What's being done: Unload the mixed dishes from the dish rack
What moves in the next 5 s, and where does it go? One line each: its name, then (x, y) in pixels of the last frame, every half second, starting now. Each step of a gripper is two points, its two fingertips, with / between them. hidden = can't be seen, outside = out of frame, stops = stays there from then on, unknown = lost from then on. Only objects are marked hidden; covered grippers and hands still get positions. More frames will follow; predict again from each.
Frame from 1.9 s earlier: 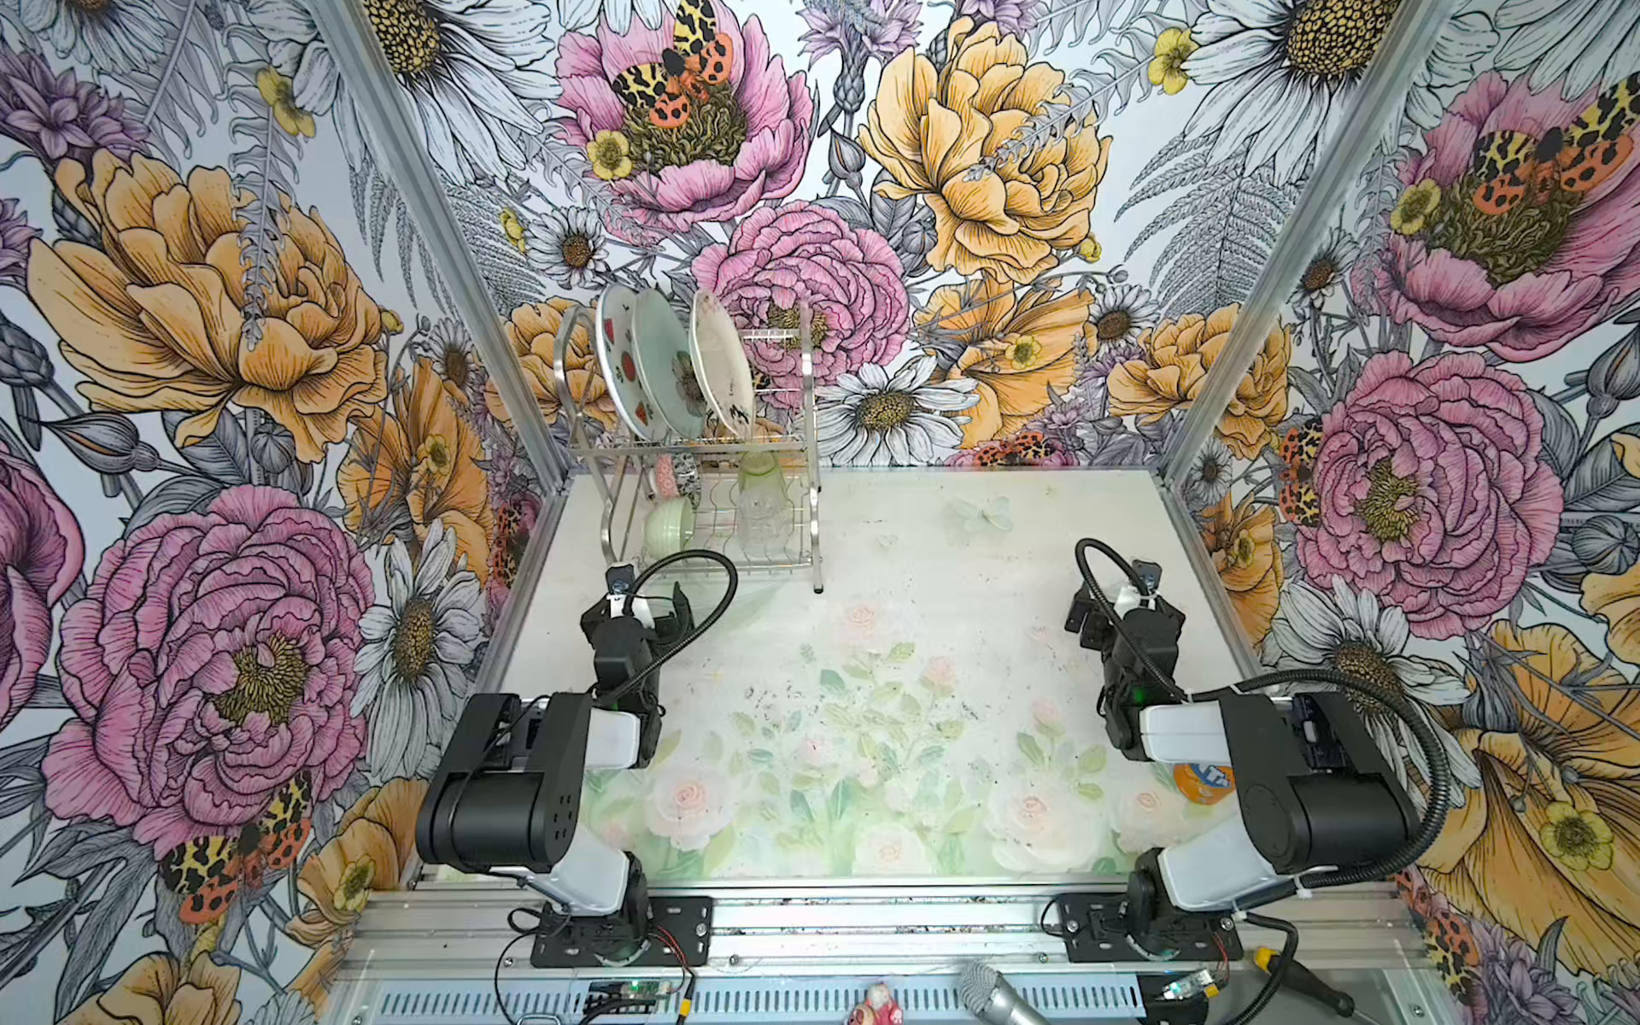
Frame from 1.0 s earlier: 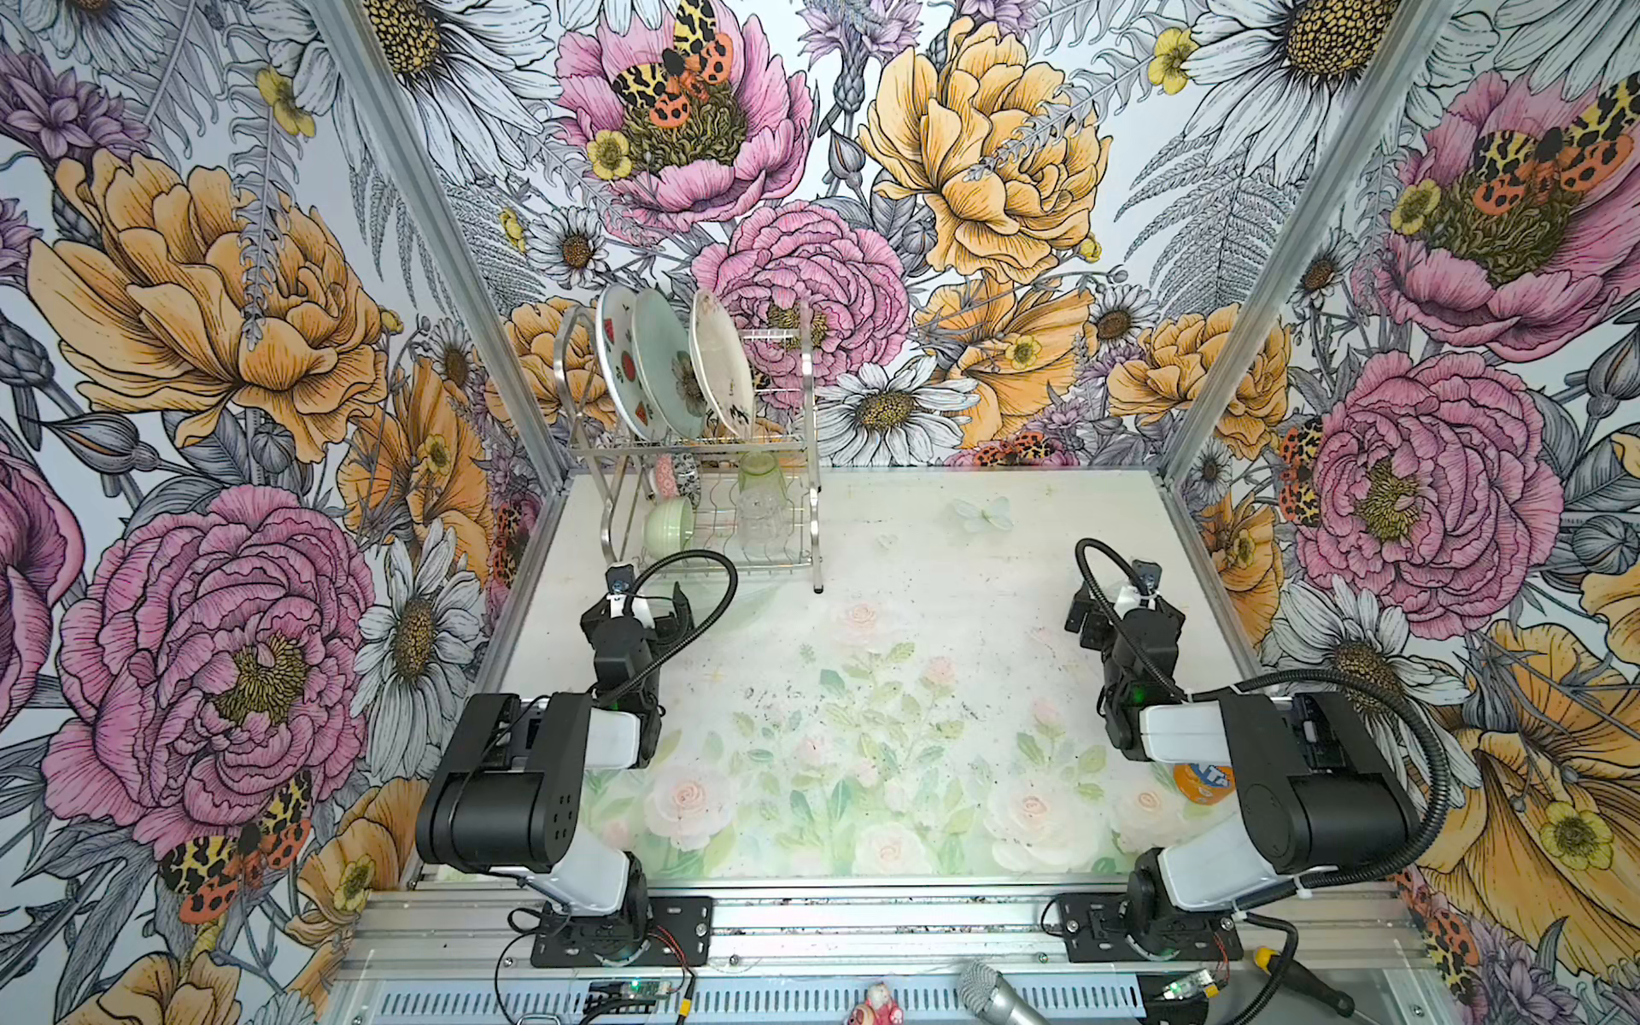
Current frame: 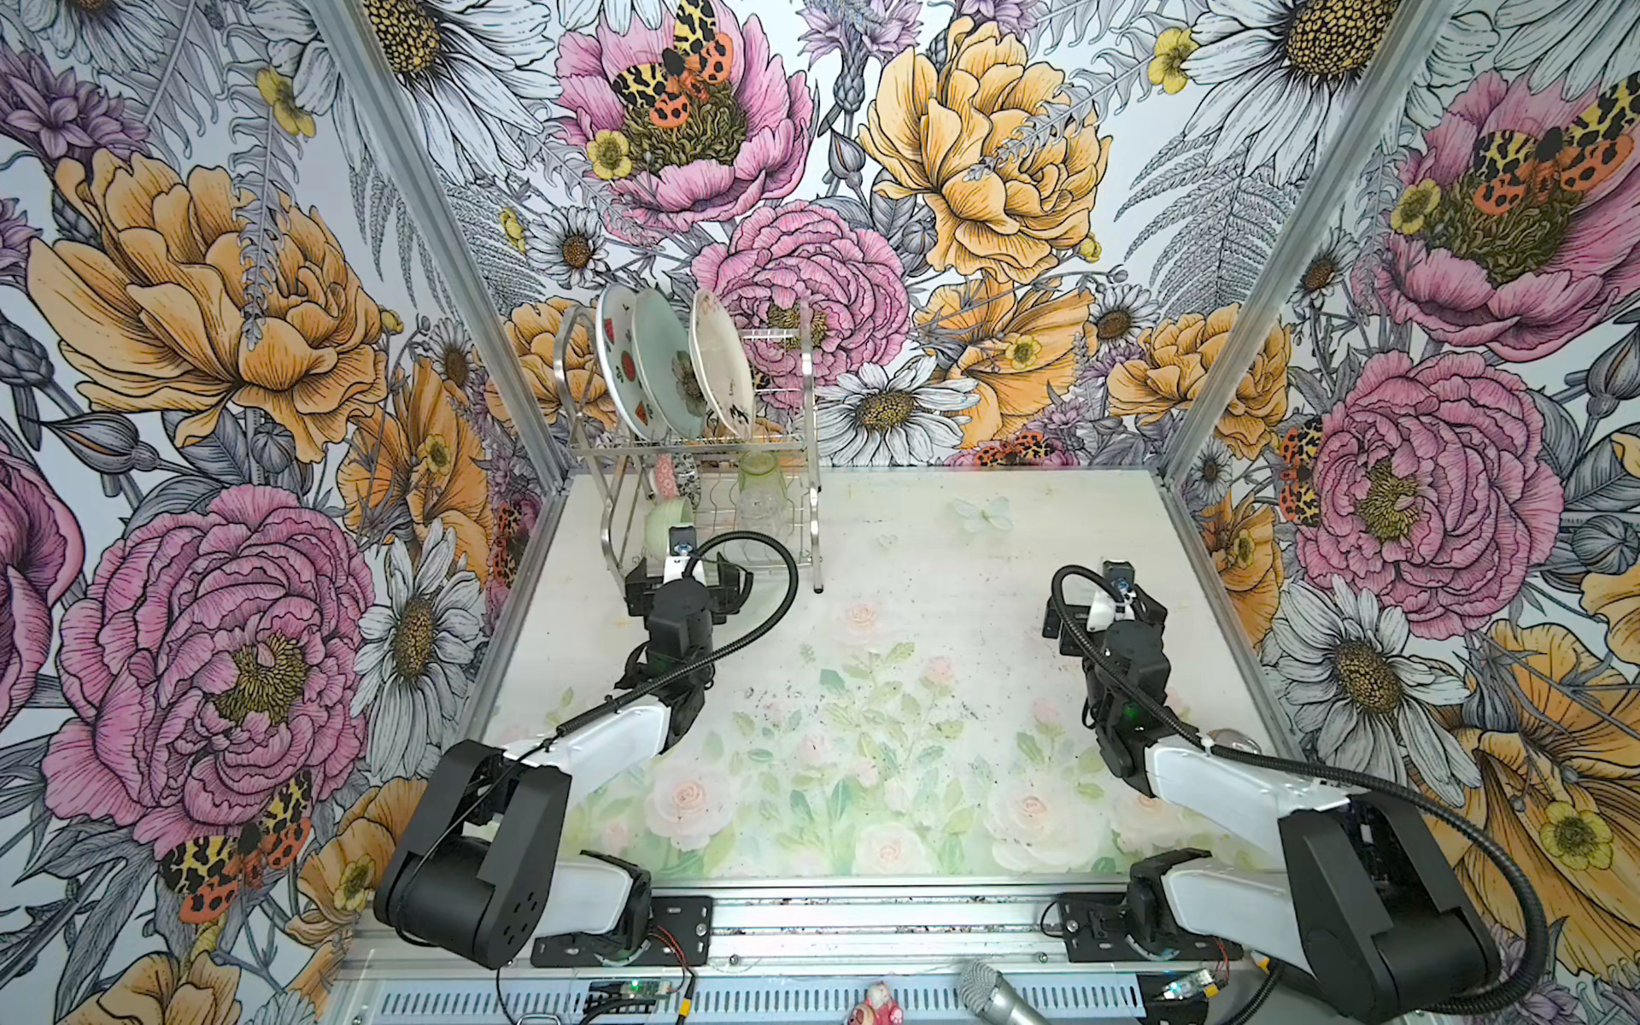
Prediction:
two-tier metal dish rack: (697, 443) (697, 443) (697, 443) (697, 443) (699, 441) (717, 449) (759, 466) (824, 490) (838, 499) stops
white plate with red pattern: (628, 364) (628, 364) (628, 364) (628, 364) (630, 362) (649, 368) (694, 384) (762, 408) (774, 415) stops
green plate: (669, 364) (669, 364) (669, 364) (669, 364) (669, 362) (686, 368) (731, 384) (800, 408) (813, 417) stops
cream plate: (723, 364) (723, 364) (723, 364) (723, 364) (723, 362) (740, 366) (786, 382) (857, 408) (869, 417) stops
light green bowl: (669, 530) (669, 530) (669, 530) (669, 530) (669, 530) (685, 535) (721, 551) (774, 577) (783, 584) stops
pink cup: (664, 477) (664, 477) (664, 477) (664, 477) (664, 477) (678, 481) (715, 496) (772, 521) (783, 528) stops
yellow-green cup: (758, 477) (758, 477) (758, 477) (758, 477) (758, 477) (773, 480) (811, 496) (870, 526) (882, 535) stops
clear glass: (764, 523) (764, 523) (764, 523) (764, 523) (764, 521) (778, 525) (815, 542) (872, 572) (882, 581) stops
robot's left gripper: (649, 560)/(719, 557) (705, 552)/(774, 553) (768, 549)/(829, 552) (801, 534)/(851, 536) (815, 539)/(847, 540) (821, 542)/(844, 543) (882, 563)/(904, 567) (937, 604)/(960, 611) (951, 605)/(995, 619) (906, 611)/(974, 635) (812, 616)/(885, 631)
robot's right gripper: (1060, 584)/(1132, 590) (1043, 578)/(1115, 576) (1004, 608)/(1058, 601) (1001, 619)/(1051, 614) (1002, 627)/(1051, 624) (1009, 627)/(1057, 626) (1017, 631)/(1064, 637) (1032, 635)/(1079, 645) (1032, 640)/(1079, 652) (1002, 651)/(1053, 660) (962, 638)/(1016, 639)

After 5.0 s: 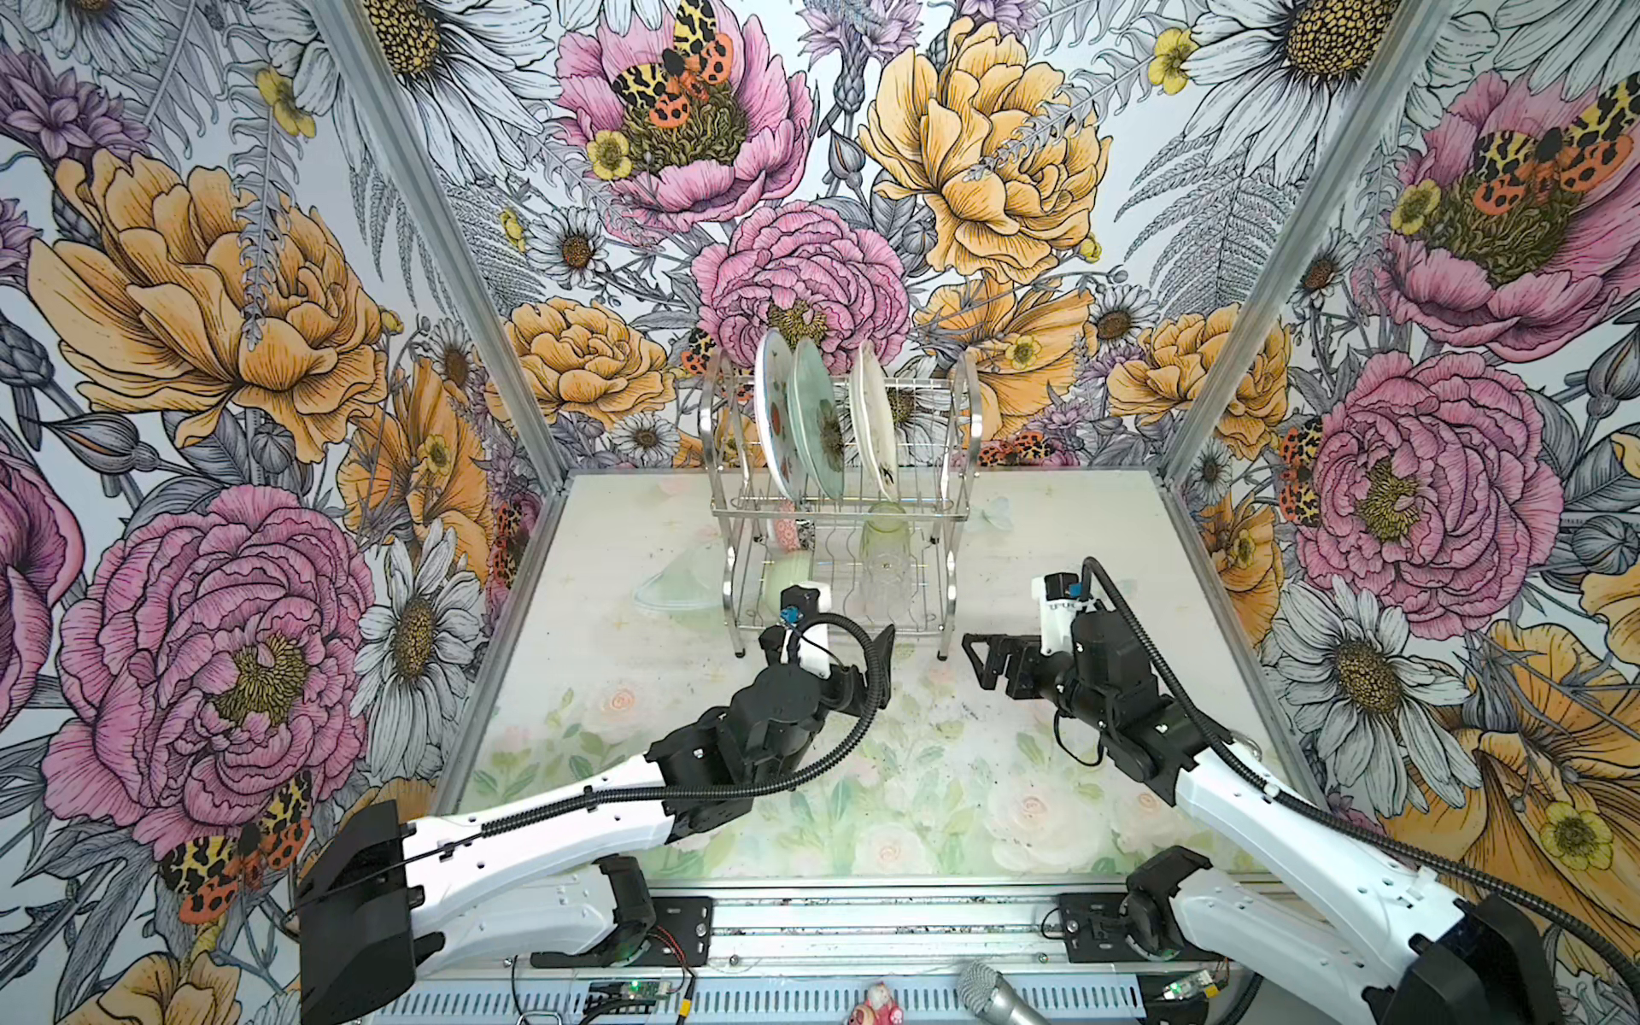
two-tier metal dish rack: (840, 502) (840, 502) (840, 502) (841, 502) (842, 502) (843, 502) (854, 508) (868, 516) (897, 527) (918, 536) (912, 538)
white plate with red pattern: (776, 418) (776, 418) (776, 418) (777, 418) (778, 418) (779, 418) (790, 422) (804, 427) (830, 439) (850, 450) (846, 454)
green plate: (815, 420) (815, 420) (815, 420) (815, 420) (816, 420) (817, 420) (830, 425) (845, 432) (868, 443) (886, 451) (884, 454)
cream plate: (871, 420) (871, 420) (871, 420) (872, 420) (873, 420) (874, 420) (886, 425) (902, 432) (926, 441) (946, 449) (943, 451)
light green bowl: (787, 587) (787, 587) (787, 587) (787, 587) (787, 587) (787, 587) (795, 592) (805, 598) (828, 613) (847, 623) (851, 625)
pink cup: (787, 530) (787, 530) (787, 530) (787, 530) (787, 530) (787, 530) (795, 534) (805, 537) (823, 546) (838, 554) (838, 556)
yellow-green cup: (884, 538) (884, 538) (884, 538) (885, 538) (886, 538) (886, 538) (895, 542) (905, 547) (923, 553) (938, 559) (940, 561)
clear glass: (887, 584) (887, 584) (887, 584) (887, 584) (887, 584) (887, 584) (895, 590) (905, 598) (927, 608) (943, 615) (946, 618)
robot's left gripper: (819, 614)/(892, 629) (708, 635)/(780, 634) (682, 646)/(752, 638) stops
robot's right gripper: (965, 640)/(1019, 641) (945, 620)/(1002, 620) (938, 611)/(995, 610) (930, 601)/(984, 600) (934, 595)/(976, 595) (940, 599)/(967, 599) (944, 602)/(954, 601) (959, 615)/(968, 614) (984, 624)/(994, 623) (1014, 629)/(1023, 628) (1007, 634)/(1028, 633)

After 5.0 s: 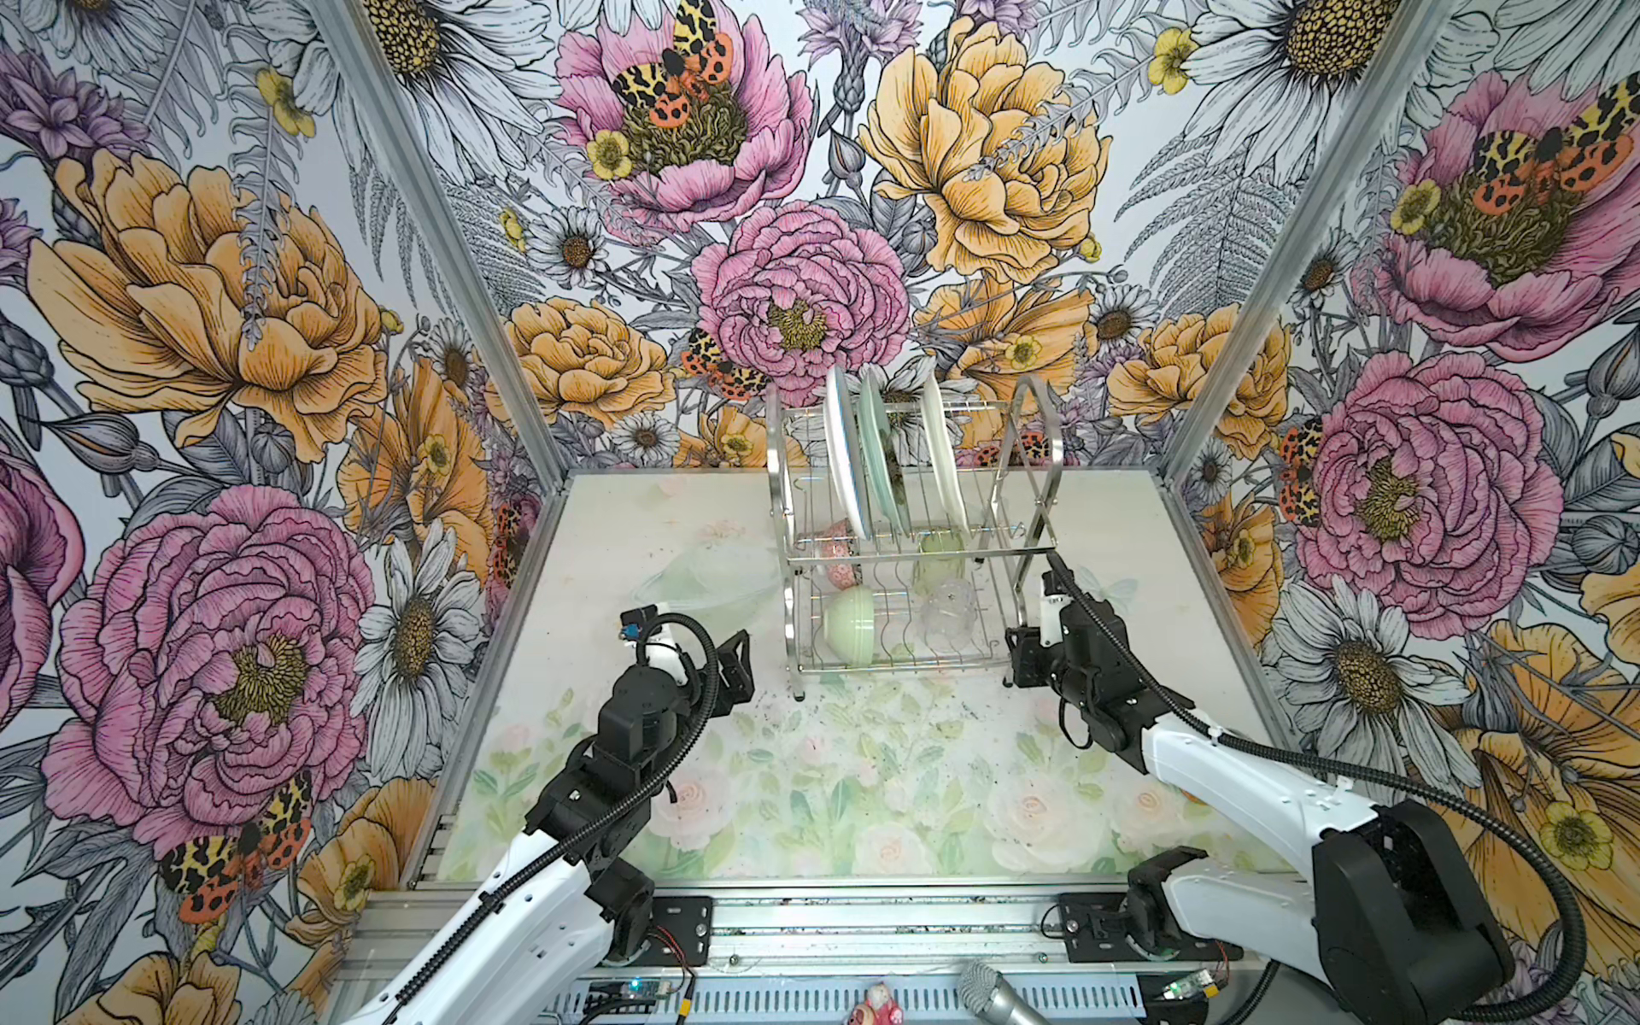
robot's left gripper: (681, 647)/(745, 635) (684, 648)/(747, 637) (705, 651)/(766, 646) stops
robot's right gripper: (1007, 634)/(1028, 633) (993, 641)/(1026, 641) (984, 648)/(1018, 646) (942, 660)/(981, 654) (891, 660)/(934, 648) (863, 645)/(894, 636) (858, 646)/(881, 639) (856, 646)/(866, 641) (851, 642)/(856, 639) (845, 640)/(849, 638) (838, 642)/(841, 640)

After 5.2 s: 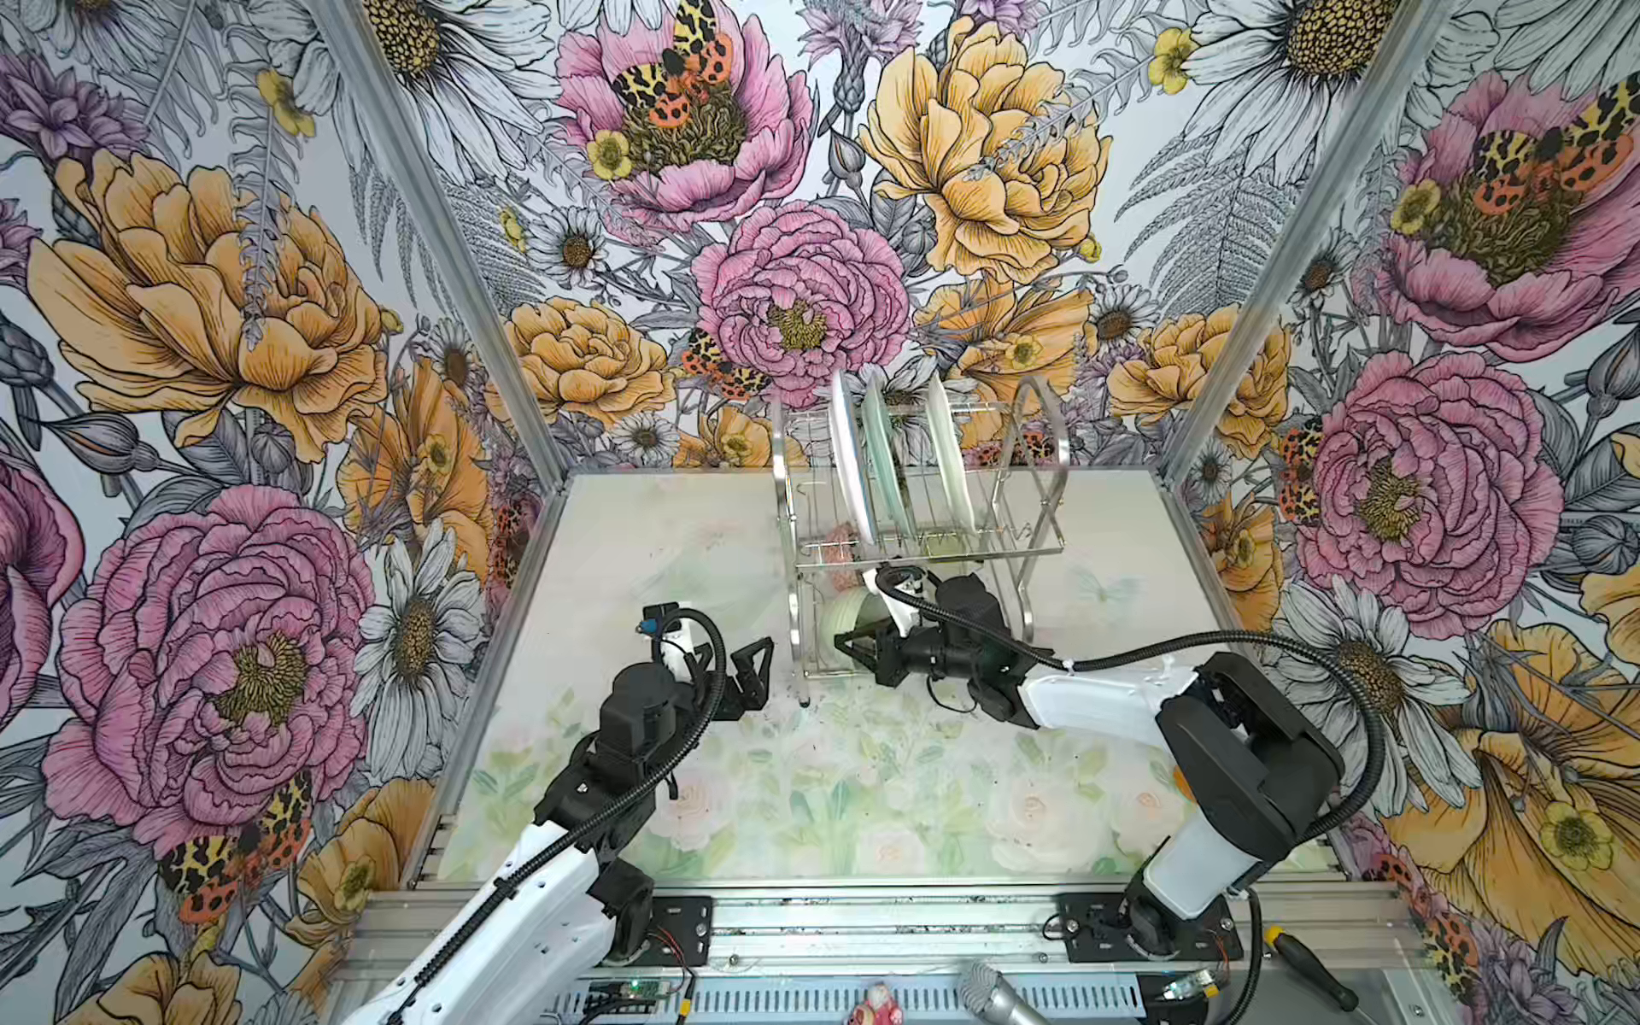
light green bowl: (853, 623) (853, 623) (878, 631) (908, 642) (947, 650) (1016, 644) (1075, 637) (1103, 633) (1112, 645) (1115, 649) (1110, 629)
robot's left gripper: (712, 647)/(770, 642) (707, 646)/(765, 640) (706, 648)/(764, 641) (706, 647)/(763, 640) (708, 644)/(764, 637) (713, 642)/(767, 637) (721, 639)/(774, 633) (723, 600)/(776, 595) (734, 599)/(789, 594) stops
robot's right gripper: (837, 640)/(839, 638) (837, 640)/(839, 638) (851, 644)/(853, 642) (871, 667)/(873, 665) (925, 671)/(928, 669) (992, 652)/(995, 651) (1043, 649)/(1047, 650) (1066, 614)/(1070, 616) (1075, 627)/(1079, 629) (1073, 634)/(1077, 636) (1060, 617)/(1084, 627)

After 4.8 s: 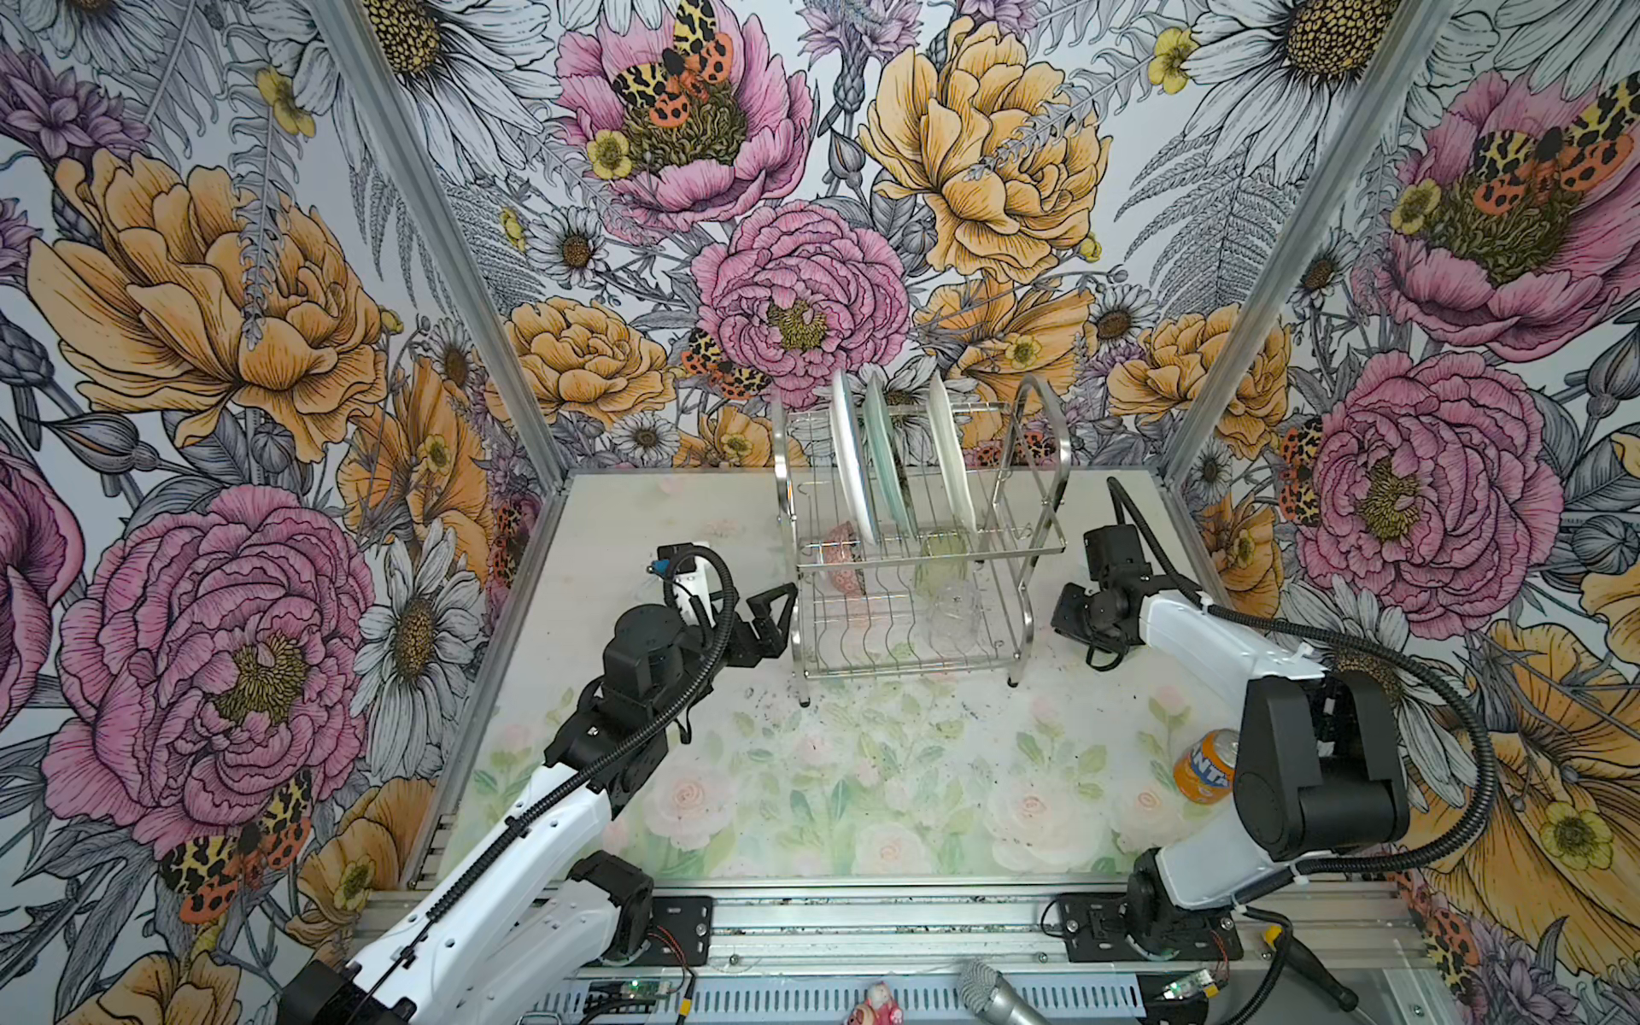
robot's left gripper: (738, 591)/(793, 588) (727, 589)/(784, 583) (716, 592)/(772, 574) (710, 620)/(767, 604) (738, 626)/(796, 614) (752, 627)/(811, 618) stops
robot's right gripper: (1062, 622)/(1084, 631) (1061, 611)/(1088, 622) (1070, 610)/(1130, 634) (1063, 595)/(1125, 615) (993, 630)/(1050, 637) (943, 645)/(1005, 645) (931, 630)/(994, 627) (921, 627)/(982, 622) (929, 613)/(987, 609) (930, 610)/(982, 607) (922, 604)/(975, 602)

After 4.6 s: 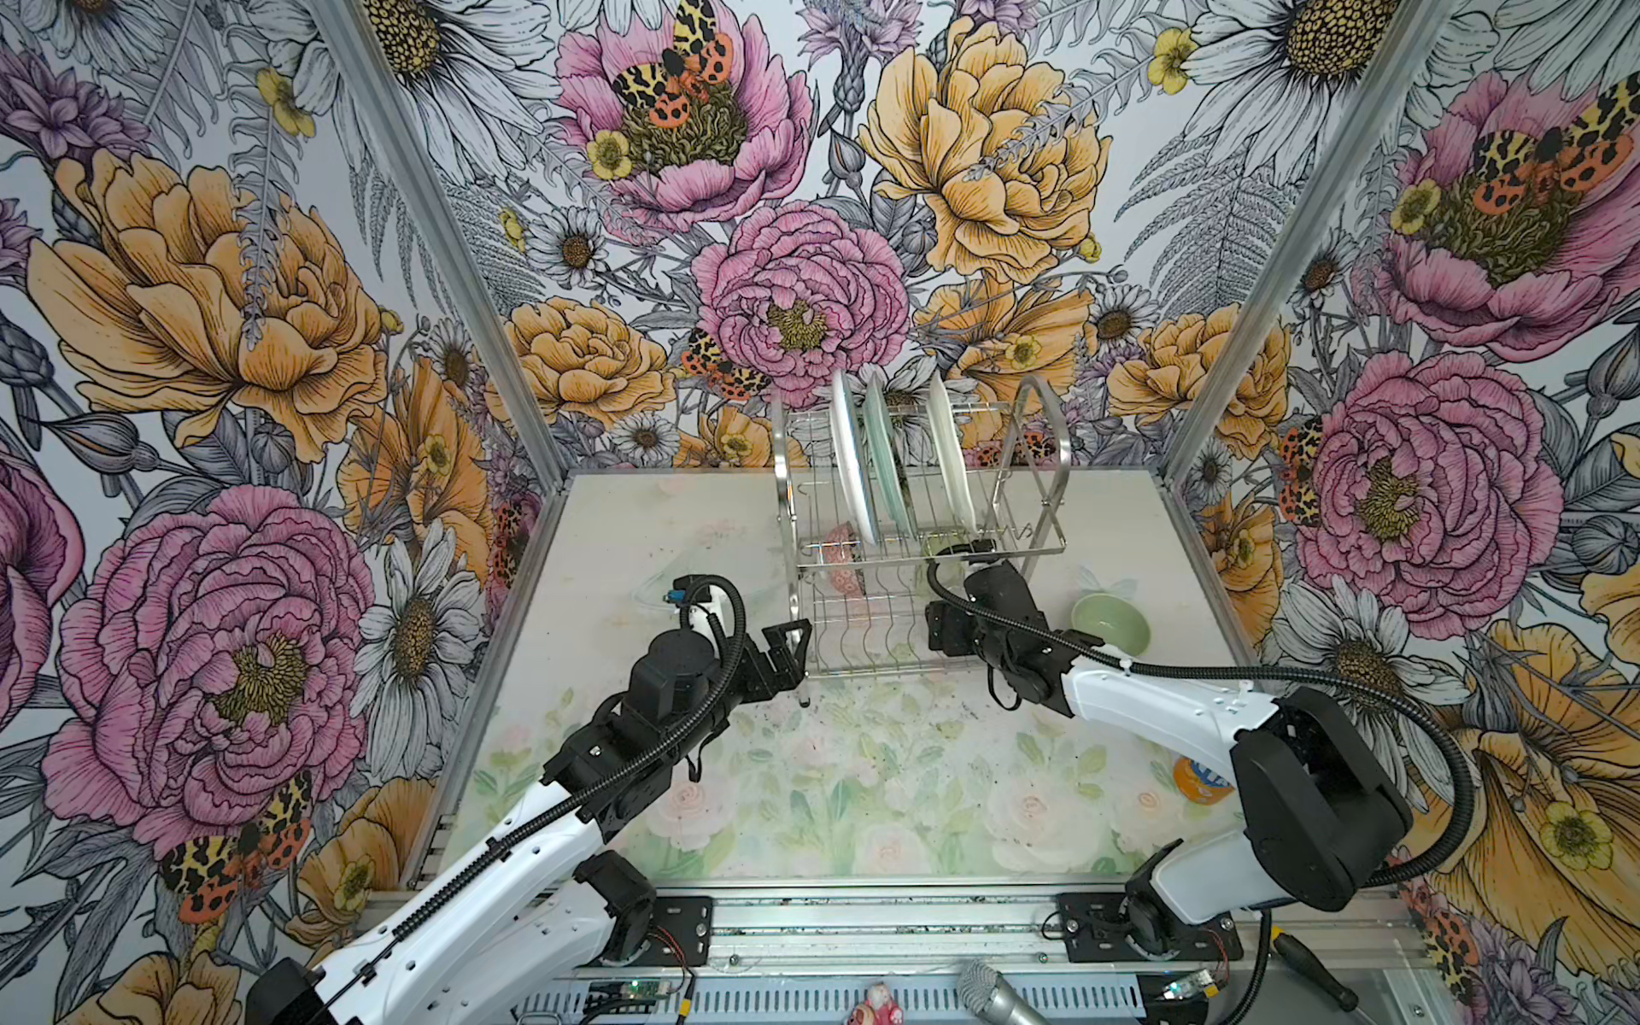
clear glass: (951, 618) (947, 613) (944, 609) (943, 607) (948, 605) (946, 610) (923, 608) (908, 607) (902, 605) (894, 607) (887, 610)
robot's left gripper: (752, 637)/(808, 625) (751, 637)/(807, 625) (744, 636)/(799, 622) (736, 637)/(791, 622) (738, 638)/(793, 624) (745, 649)/(798, 633) (754, 654)/(804, 637) (777, 660)/(824, 646) (812, 661)/(854, 653) (849, 655)/(878, 653) (881, 656)/(902, 657)
robot's right gripper: (929, 610)/(981, 607) (922, 605)/(975, 603) (922, 605)/(972, 603) (926, 604)/(974, 604) (931, 598)/(979, 601) (928, 609)/(975, 612) (903, 616)/(944, 618) (904, 609)/(938, 617) (906, 608)/(935, 620) (901, 610)/(926, 622) (894, 613)/(915, 625)

